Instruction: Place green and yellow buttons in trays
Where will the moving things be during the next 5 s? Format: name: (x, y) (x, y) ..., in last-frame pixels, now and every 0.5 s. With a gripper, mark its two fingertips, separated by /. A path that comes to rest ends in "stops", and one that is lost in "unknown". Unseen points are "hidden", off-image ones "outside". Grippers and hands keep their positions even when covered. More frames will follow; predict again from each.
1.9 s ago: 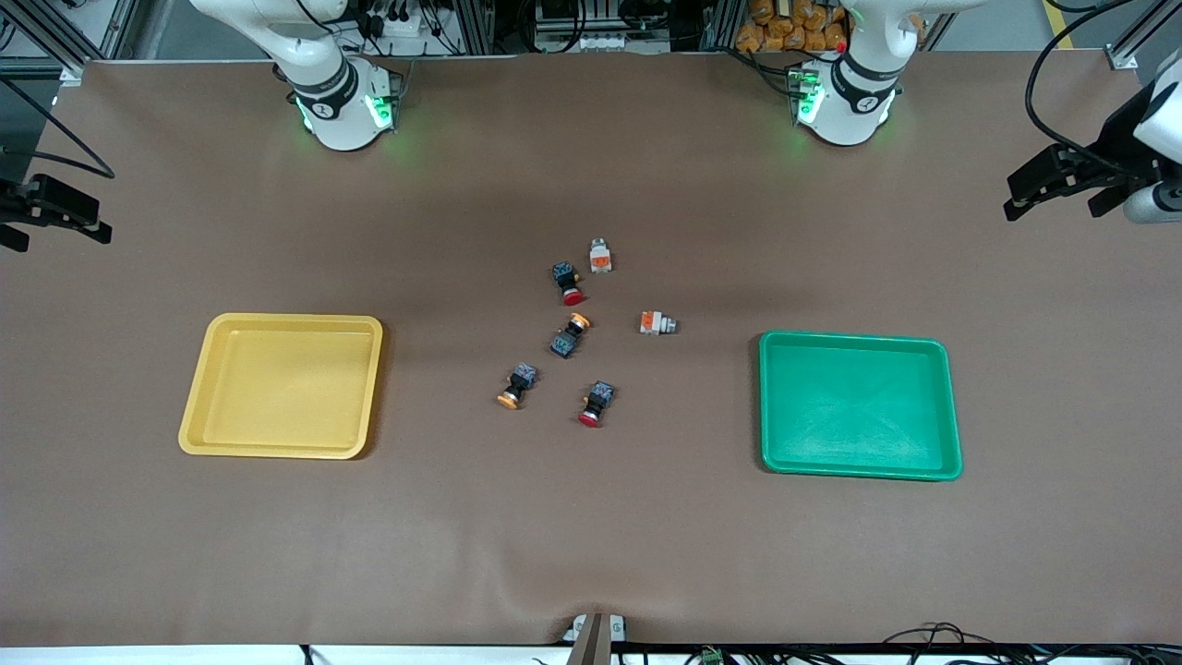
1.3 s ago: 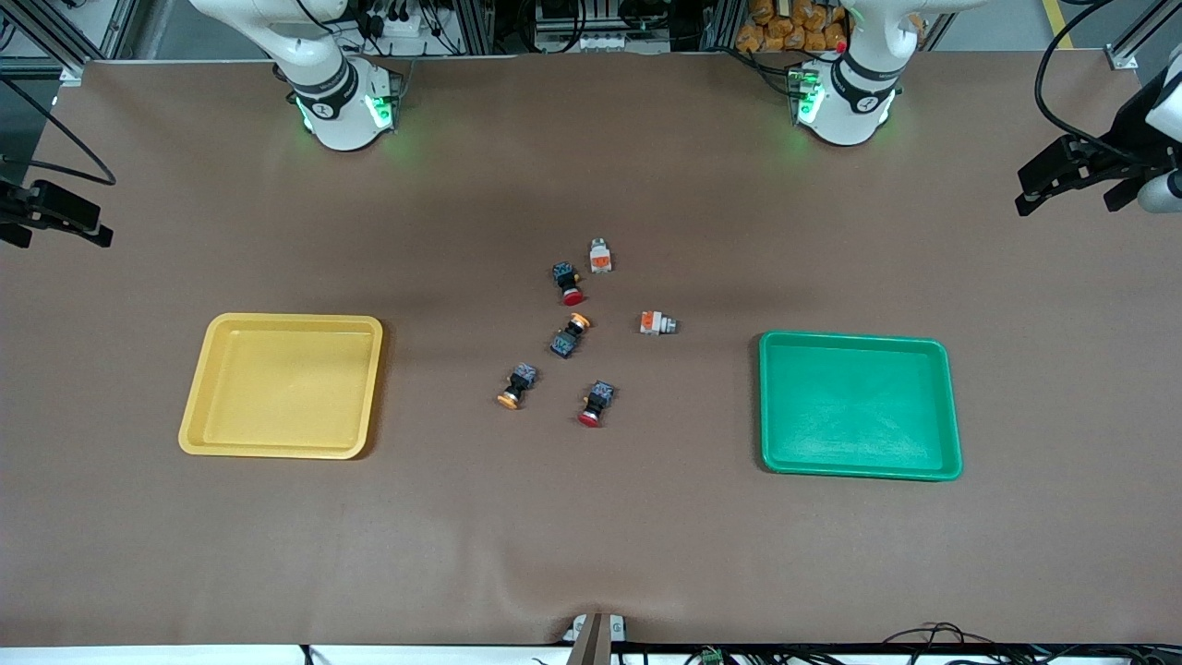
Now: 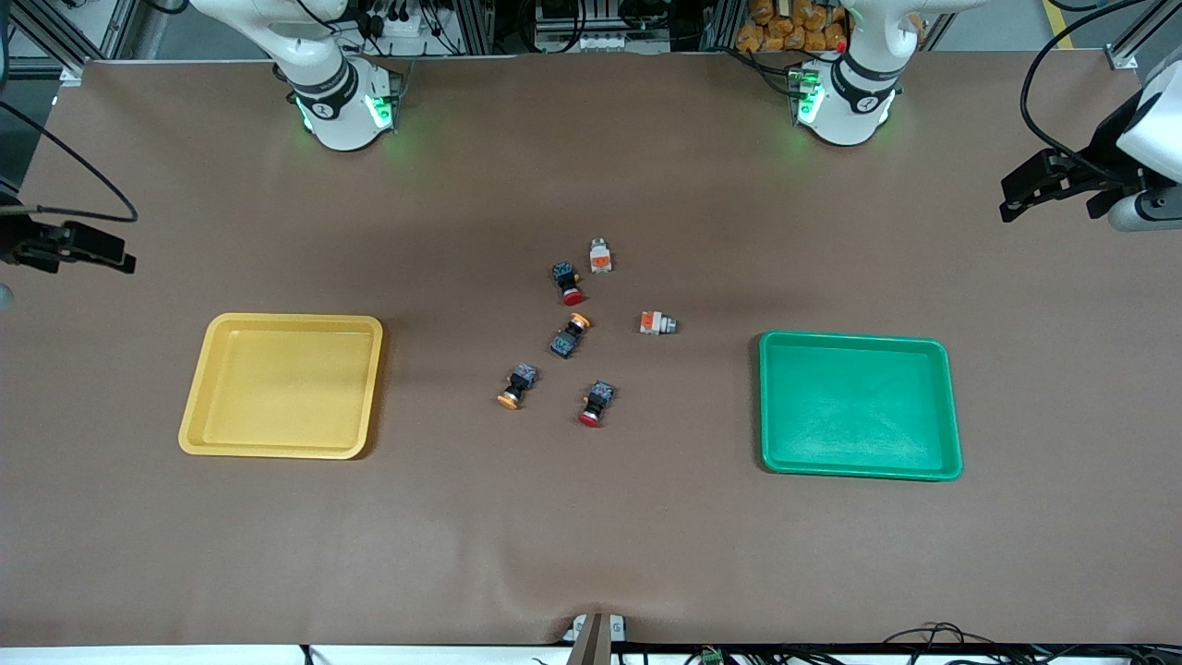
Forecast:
white and orange button switch: (658, 323) (658, 323) (658, 323) (658, 323) (658, 323) hidden hidden hidden hidden (829, 378) (873, 387)
yellow-capped black button: (517, 384) (517, 384) (517, 384) (517, 384) (517, 384) (517, 384) (517, 384) (517, 384) (515, 386) (491, 385) (389, 375)
robot's left gripper: (1006, 219)/(1085, 214) (976, 239)/(1050, 236) (874, 304)/(939, 301) (763, 330)/(818, 319) (685, 335)/(732, 314) (654, 339)/(691, 310) (636, 339)/(669, 311) (644, 337)/(659, 324) (720, 372)/(739, 360) (821, 395)/(842, 385) (858, 402)/(878, 392)
robot's right gripper: (61, 265)/(131, 265) (82, 284)/(148, 285) (93, 291)/(159, 292) (178, 292)/(236, 302) (284, 327)/(337, 343) (376, 352)/(423, 376) (451, 372)/(493, 397) (482, 377)/(522, 401) (503, 377)/(533, 394) (491, 380)/(506, 392) (380, 370)/(398, 383)

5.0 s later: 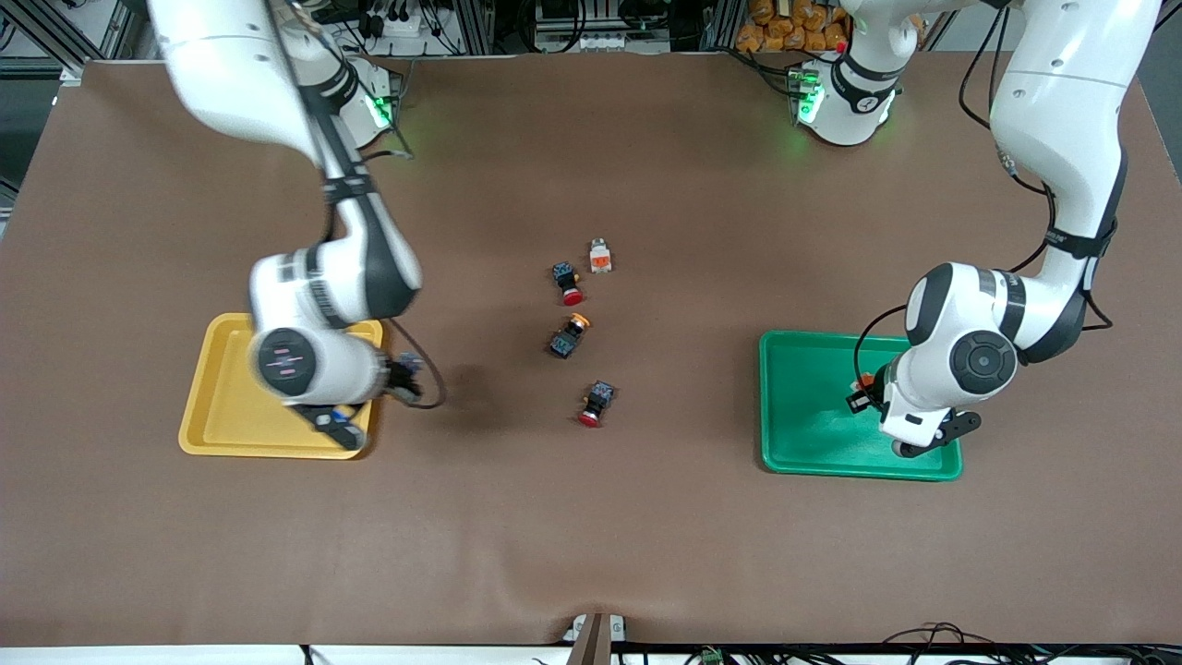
yellow-capped black button: (399, 375) (287, 380) (257, 379) (262, 380) stops
robot's left gripper: (858, 401)/(878, 391) (853, 409)/(882, 396) (853, 405)/(902, 384) (789, 368)/(839, 346) (706, 329)/(755, 308) (638, 306)/(684, 286) (597, 278)/(641, 259) (581, 272)/(622, 255) (587, 263)/(609, 254) (595, 278)/(614, 270) (655, 331)/(675, 323)
robot's right gripper: (390, 370)/(408, 383) (281, 383)/(300, 392) (251, 382)/(269, 388) (259, 380)/(277, 386) (244, 377)/(285, 390) (241, 374)/(284, 387) (247, 367)/(292, 382) (278, 354)/(323, 373) (305, 338)/(350, 361) (342, 328)/(386, 354) (393, 326)/(434, 357)

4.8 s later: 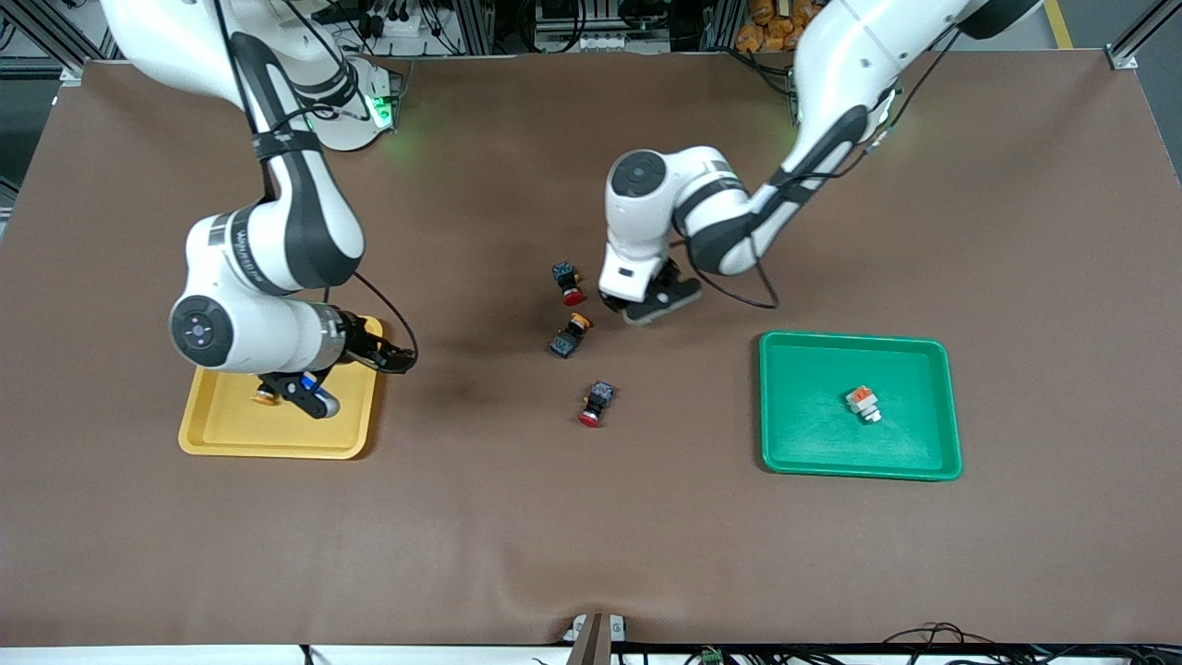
yellow-capped black button: (569, 334) (569, 334) (569, 334) (569, 334) (552, 343) (462, 360) (372, 369) (306, 373) (313, 372) stops
robot's left gripper: (630, 313)/(650, 305) (701, 361)/(722, 353) (784, 393)/(806, 386) (812, 394)/(833, 389) (817, 405)/(838, 400) (803, 411)/(845, 403) (834, 417)/(892, 407) (914, 397)/(983, 388) (969, 340)/(1048, 332) (960, 307)/(1033, 300) (963, 253)/(1033, 244)
robot's right gripper: (367, 325)/(410, 354) (450, 324)/(491, 354) (508, 322)/(548, 348) (545, 338)/(568, 352) (543, 346)/(560, 357) (443, 374)/(461, 386) (337, 387)/(356, 395) (298, 387)/(316, 393) (299, 382)/(321, 388) (281, 389)/(323, 401) (216, 406)/(267, 415)

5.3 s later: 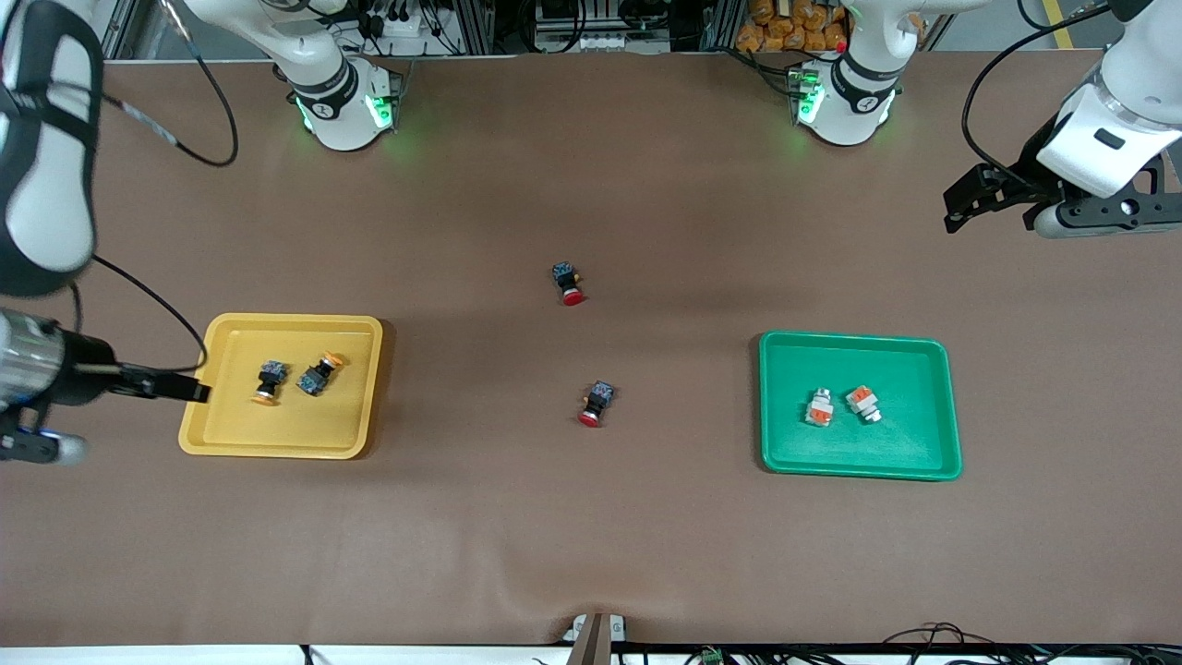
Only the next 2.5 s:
robot's left gripper: (950, 230)/(1022, 226) (955, 211)/(1030, 210) (960, 202)/(1037, 201) stops
robot's right gripper: (151, 387)/(208, 395) (47, 296)/(123, 304) (13, 255)/(90, 259) (49, 236)/(126, 234) (52, 238)/(130, 235) (39, 237)/(117, 235)

